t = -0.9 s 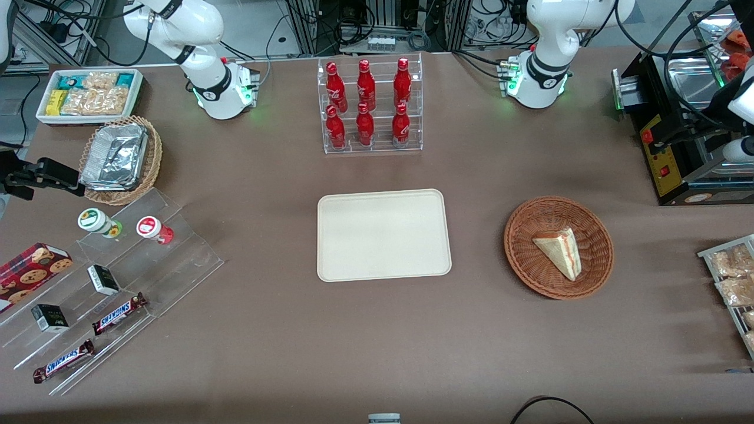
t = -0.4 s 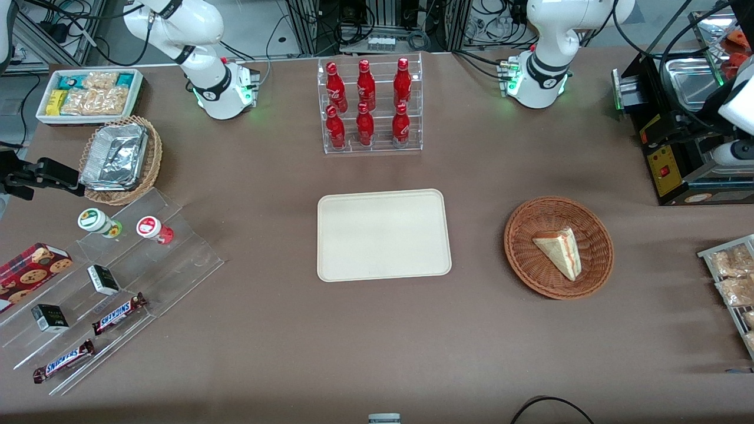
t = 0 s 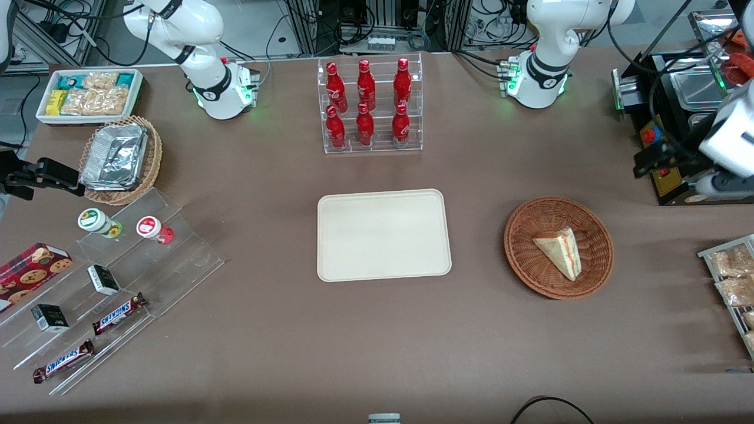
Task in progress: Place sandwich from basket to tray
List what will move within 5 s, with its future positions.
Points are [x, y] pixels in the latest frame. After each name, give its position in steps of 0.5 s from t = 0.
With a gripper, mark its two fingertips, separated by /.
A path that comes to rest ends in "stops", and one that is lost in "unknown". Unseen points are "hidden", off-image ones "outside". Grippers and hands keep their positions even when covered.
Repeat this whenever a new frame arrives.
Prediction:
triangular sandwich: [561, 251] [561, 251] [561, 251] [561, 251] [561, 251] [561, 251] [560, 253] [556, 248] [549, 244] [489, 240] [431, 236]
gripper: [637, 175]/[686, 173] [607, 218]/[647, 208] [576, 238]/[608, 223] [559, 242]/[588, 227] [554, 245]/[581, 231] [550, 248]/[576, 234] [553, 246]/[563, 241] [569, 237]/[577, 234] [547, 229]/[554, 227] [484, 219]/[490, 218] [425, 215]/[431, 215]

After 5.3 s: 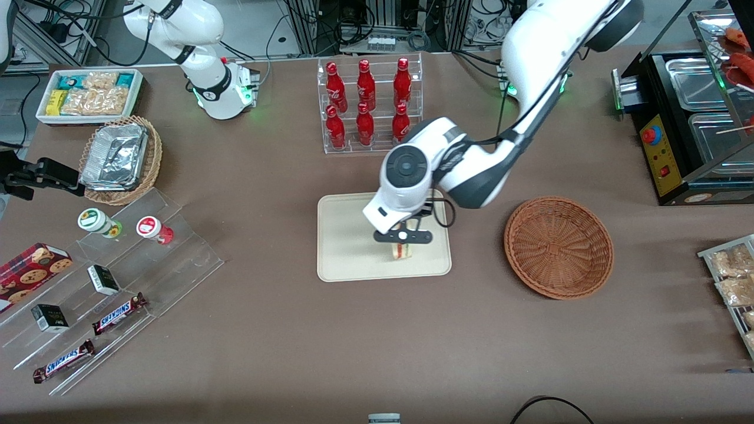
triangular sandwich: [402, 234] [385, 231] stops
gripper: [401, 217]/[407, 217] [381, 217]/[387, 217] [377, 217]/[384, 217] [366, 220]/[394, 220] [381, 228]/[416, 222] [436, 211]/[476, 200] [495, 194]/[540, 181] [527, 179]/[574, 169] [589, 154]/[639, 147] [634, 145]/[686, 142] [642, 140]/[696, 136]

